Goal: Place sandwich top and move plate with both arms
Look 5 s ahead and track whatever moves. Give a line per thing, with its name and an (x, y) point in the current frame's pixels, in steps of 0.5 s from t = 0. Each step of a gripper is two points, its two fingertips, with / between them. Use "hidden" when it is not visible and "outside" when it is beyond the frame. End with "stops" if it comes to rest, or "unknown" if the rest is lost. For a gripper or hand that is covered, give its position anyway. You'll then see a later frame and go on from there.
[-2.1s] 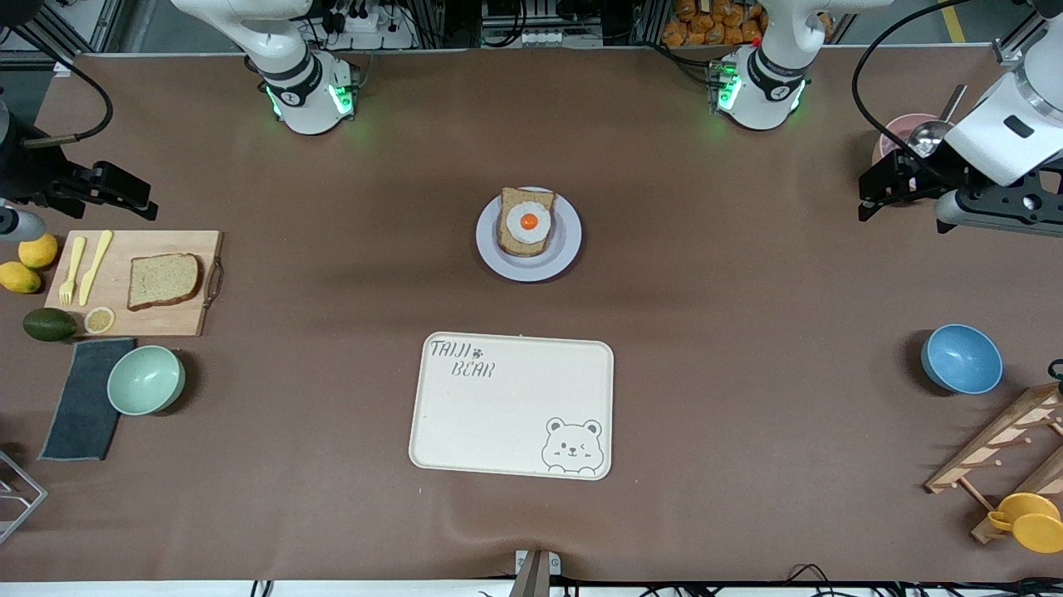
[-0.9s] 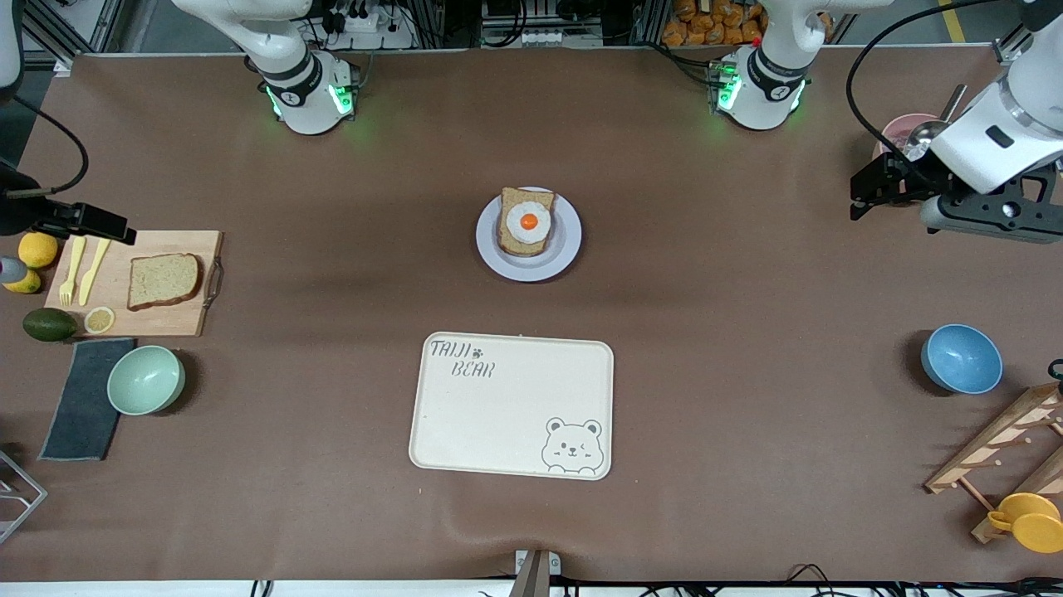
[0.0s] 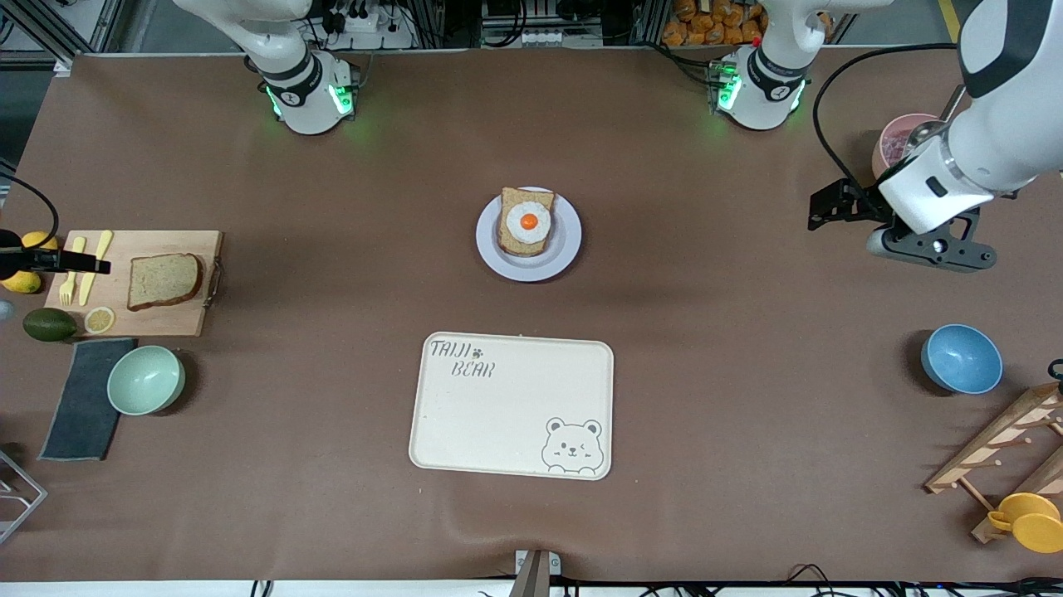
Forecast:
plain bread slice: (164, 280) (164, 280) (164, 280) (164, 280) (164, 280) (164, 280) (165, 280) (166, 281) (176, 289) (219, 299) (283, 302)
robot's left gripper: (811, 225)/(870, 238) (798, 229)/(851, 243) (774, 226)/(822, 241) (762, 228)/(808, 244) (760, 237)/(804, 253) (769, 242)/(811, 259) stops
robot's right gripper: (70, 266)/(108, 267) (79, 274)/(114, 270) (94, 282)/(123, 273) (104, 289)/(129, 280) (115, 290)/(136, 282) (132, 290)/(141, 286) (135, 289)/(138, 288) (135, 288)/(138, 287) (139, 294)/(141, 293) (186, 307)/(188, 306) (244, 308)/(247, 307)

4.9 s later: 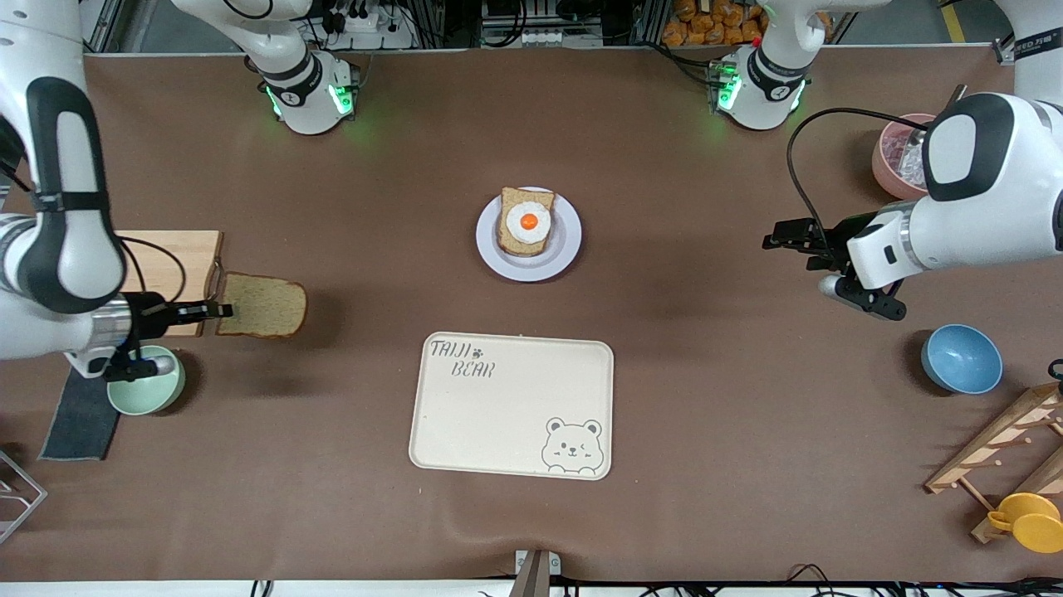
plain bread slice: (262, 305) (347, 290) (429, 267) (487, 245) (512, 232) (524, 225) stops
robot's left gripper: (765, 244)/(806, 263) (773, 246)/(813, 267) (810, 240)/(864, 261) (819, 240)/(875, 260) (817, 241)/(873, 260) (779, 236)/(827, 254) (765, 234)/(810, 252) (730, 236)/(769, 253) (679, 230)/(711, 250) (622, 231)/(649, 253) (579, 231)/(605, 248)
robot's right gripper: (226, 310)/(228, 309) (307, 294)/(310, 293) (398, 271)/(402, 270) (460, 244)/(463, 243) (482, 232)/(486, 231) (493, 223)/(496, 223) (489, 224)/(504, 222) (472, 231)/(509, 228) (417, 245)/(457, 246) (332, 261)/(375, 268) (250, 261)/(299, 269)

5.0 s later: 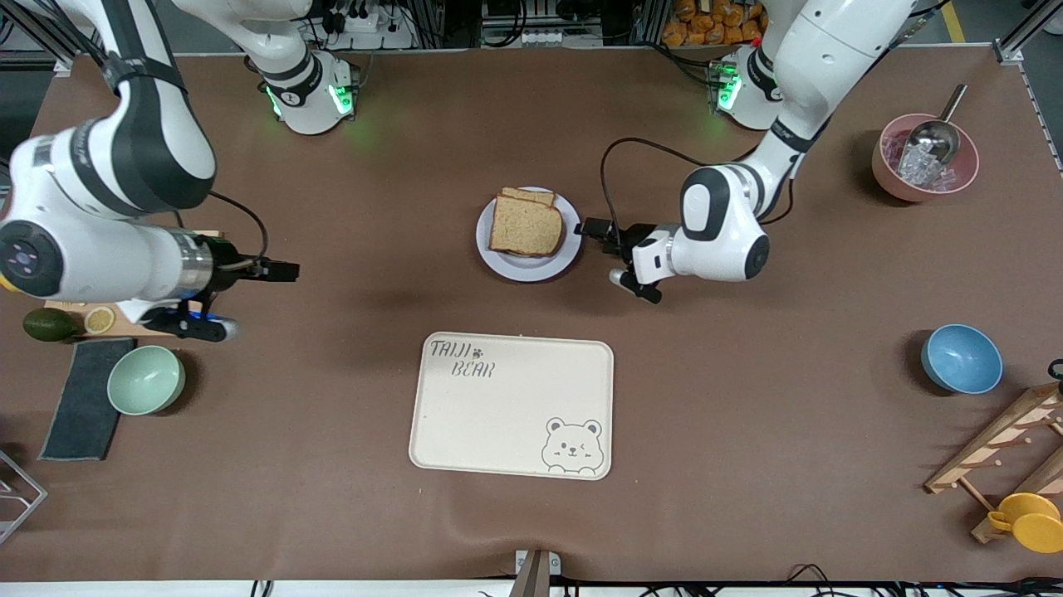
plain bread slice: (527, 227) (527, 227) (526, 227) (523, 227) (519, 229) (507, 247) (501, 271) (498, 297) (498, 329) (514, 384) (512, 414)
round white plate: (528, 234) (528, 234) (528, 234) (527, 234) (522, 234) (514, 249) (508, 270) (504, 293) (503, 322) (516, 373) (515, 403)
bread slice with egg topping: (527, 222) (527, 222) (526, 222) (523, 222) (519, 222) (510, 237) (502, 256) (494, 277) (491, 305) (502, 355) (500, 385)
fried egg: (528, 222) (528, 222) (528, 222) (525, 222) (520, 222) (513, 235) (506, 255) (500, 277) (497, 305) (508, 356) (505, 387)
robot's left gripper: (576, 230)/(602, 247) (564, 232)/(588, 246) (561, 233)/(583, 246) (563, 236)/(568, 238) (559, 234)/(561, 236) (552, 247)/(554, 248) (549, 260)/(549, 260) (547, 273)/(547, 274) (547, 306)/(548, 307) (559, 354)/(560, 354) (552, 381)/(552, 381)
robot's right gripper: (246, 261)/(295, 269) (165, 240)/(222, 245) (133, 234)/(193, 239) (119, 245)/(181, 247) (109, 246)/(171, 249) (96, 242)/(158, 247) stops

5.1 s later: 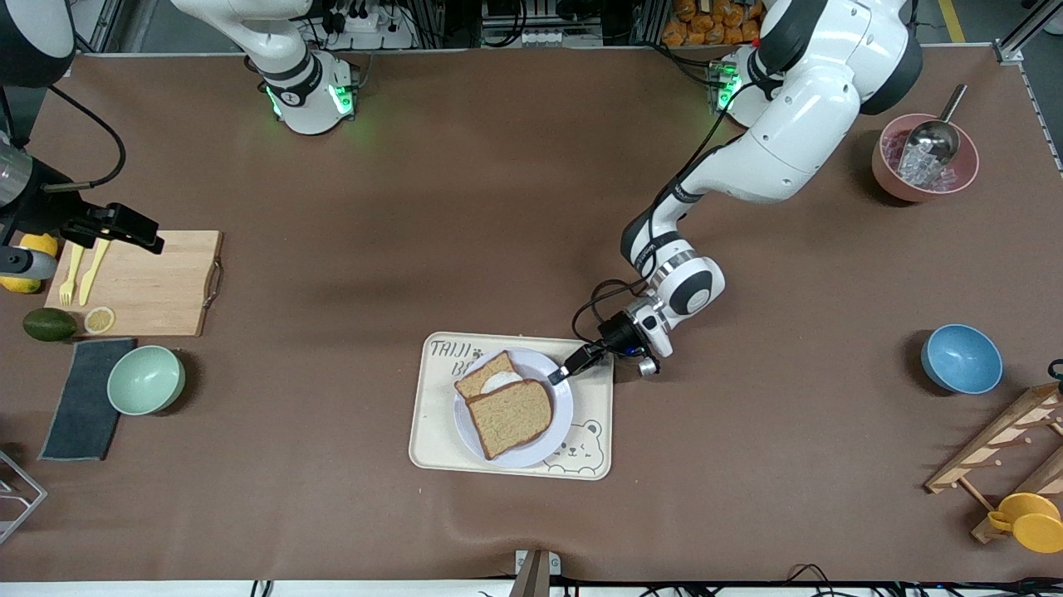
robot's left gripper: (550, 382)/(550, 383) (548, 383)/(552, 386) (559, 388)/(566, 394) (579, 399)/(592, 400) (616, 412)/(637, 414) (668, 430)/(696, 435) (704, 430)/(738, 442) (747, 425)/(786, 442) (787, 409)/(828, 429) (814, 362)/(863, 377) (830, 275)/(892, 281)

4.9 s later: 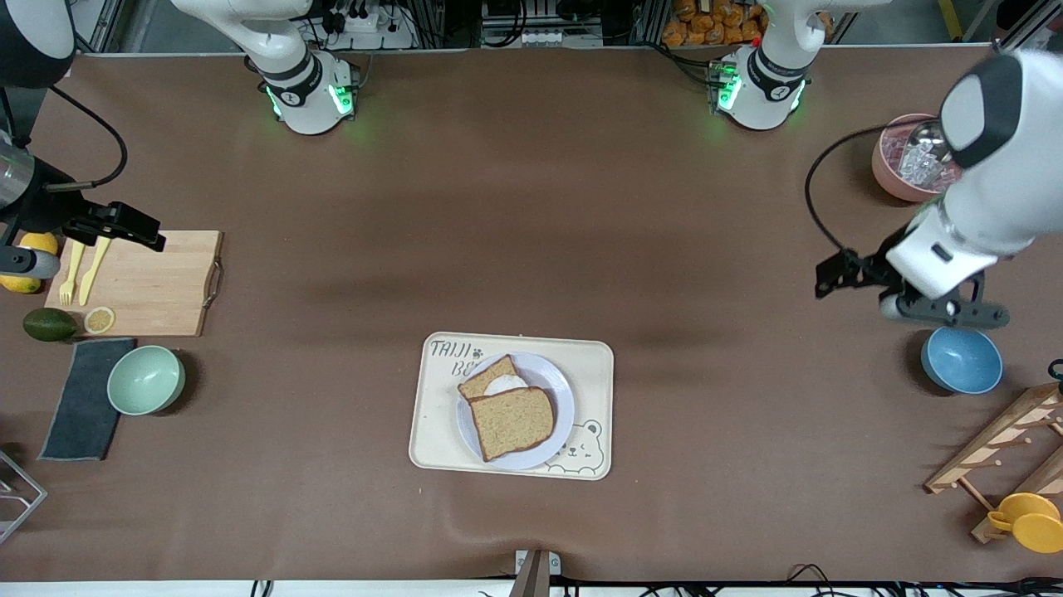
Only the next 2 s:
robot's left gripper: (819, 296)/(877, 304) (860, 238)/(926, 243) (866, 220)/(933, 227) (864, 212)/(930, 215) (865, 211)/(932, 214)

